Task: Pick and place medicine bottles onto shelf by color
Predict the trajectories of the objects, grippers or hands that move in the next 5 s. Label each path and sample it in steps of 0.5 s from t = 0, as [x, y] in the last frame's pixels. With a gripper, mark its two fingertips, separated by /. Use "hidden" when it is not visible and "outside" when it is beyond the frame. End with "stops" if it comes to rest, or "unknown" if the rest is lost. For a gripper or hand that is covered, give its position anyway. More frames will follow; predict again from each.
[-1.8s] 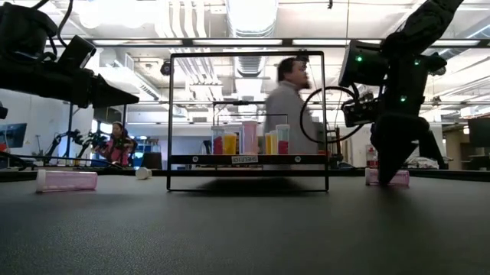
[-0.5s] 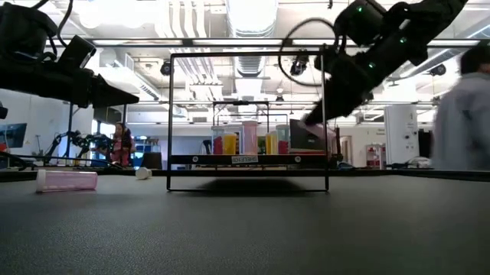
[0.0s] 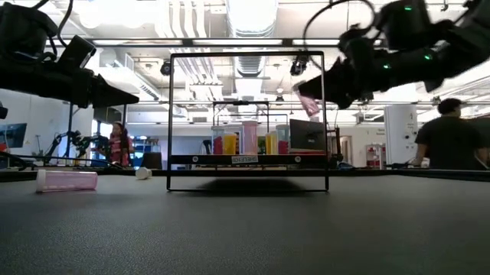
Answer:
pink translucent medicine bottle: [306, 99] [319, 88] [305, 99] [295, 115] [285, 131] [283, 136] [286, 137] [294, 143] [298, 149] stops
right gripper: [298, 88]/[301, 93] [312, 77]/[313, 82] [299, 89]/[302, 93] [289, 105]/[291, 109] [278, 121]/[279, 124] [276, 125]/[277, 129] [279, 125]/[280, 130] [281, 130]/[281, 134] [283, 129]/[283, 133] [290, 129]/[290, 134] [286, 138]/[287, 141]

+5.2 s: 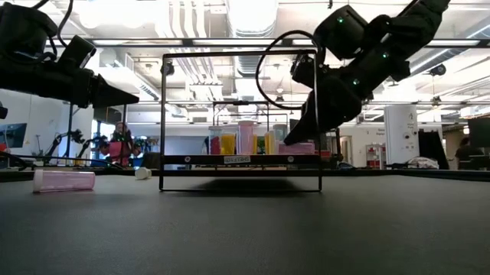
pink translucent medicine bottle: [296, 149] [296, 149] [298, 143] [306, 110] [318, 67] [321, 53] [321, 57] [320, 61] [320, 64] [316, 57] [299, 26]
left gripper: [139, 99]/[138, 101] [139, 99]/[138, 101] [139, 99]/[138, 101] [139, 99]/[138, 101] [139, 99]/[138, 101] [139, 99]/[138, 101] [139, 99]/[138, 101] [139, 99]/[138, 101] [139, 90]/[137, 94] [135, 46]/[135, 58] [128, 5]/[137, 25]
right gripper: [285, 142]/[286, 144] [289, 152]/[288, 153] [289, 145]/[289, 147] [293, 107]/[296, 110] [308, 59]/[310, 65] [315, 47]/[317, 53] [315, 50]/[316, 57] [315, 54]/[316, 61] [315, 57]/[315, 64] [310, 50]/[311, 57] [292, 18]/[294, 26]

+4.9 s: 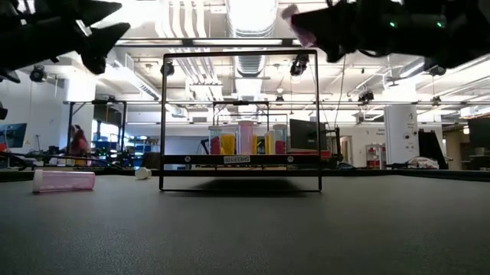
pink translucent medicine bottle: [299, 26] hidden hidden hidden hidden [272, 0] [272, 0] [272, 0] [272, 0] [271, 6] [259, 34]
left gripper: [121, 5]/[130, 26] [158, 4]/[165, 23] [194, 3]/[200, 20] [229, 1]/[234, 13] [247, 0]/[250, 0] outside outside outside outside outside [263, 15]/[261, 25]
right gripper: [292, 18]/[294, 26] outside outside outside outside outside outside outside outside [282, 7]/[280, 15] [302, 36]/[301, 45]

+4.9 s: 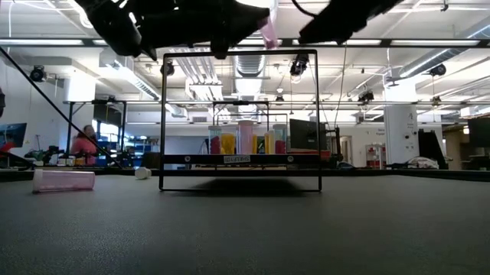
pink translucent medicine bottle: [266, 29] [233, 52] [213, 91] [207, 117] [211, 134] stops
left gripper: [269, 11]/[267, 21] [239, 31]/[234, 43] [219, 73]/[217, 81] [214, 99]/[212, 105] [218, 115]/[217, 119] [219, 118]/[217, 121] [219, 122]/[217, 127] [213, 115]/[211, 123] [206, 106]/[205, 115] [190, 106]/[182, 114] [170, 91]/[168, 131]
right gripper: [299, 33]/[299, 42] [311, 49]/[308, 59] [311, 51]/[307, 60] [311, 52]/[307, 61] [310, 53]/[307, 62] stops

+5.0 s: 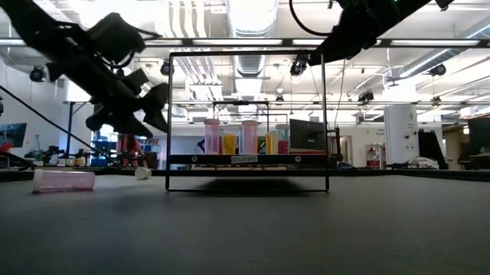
white-capped bottle of green pills: [143, 173] [143, 173] [145, 171] [146, 169] [148, 166] [173, 125] [204, 73] [244, 20] [255, 10] [255, 7] [254, 4]
left gripper: [170, 91]/[168, 131] [155, 155]/[139, 158] [152, 168]/[135, 164] [152, 168]/[137, 165] [152, 169]/[139, 166] [176, 125]/[165, 127] [205, 71]/[196, 79] [244, 11]/[240, 30] [250, 0]/[250, 21] [250, 0]/[250, 17] [251, 0]/[251, 14]
right gripper: [310, 56]/[308, 64] [309, 62]/[309, 66] [310, 64]/[310, 67] [310, 65]/[311, 68] [311, 66]/[311, 69] [306, 60]/[308, 63] [299, 52]/[302, 55] [292, 6]/[304, 15] [275, 0]/[283, 10] [265, 3]/[268, 9] [263, 5]/[266, 10]

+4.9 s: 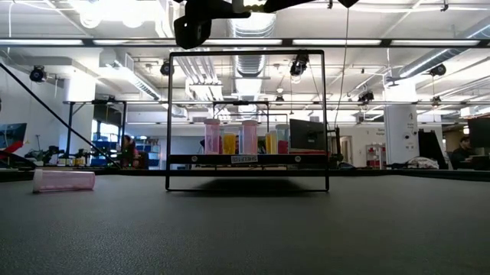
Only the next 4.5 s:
left gripper: [250, 0]/[250, 15] [252, 0]/[252, 14] [254, 0]/[254, 13] [255, 2]/[255, 13] [256, 13]/[255, 20] [261, 10]/[260, 14] outside outside outside outside

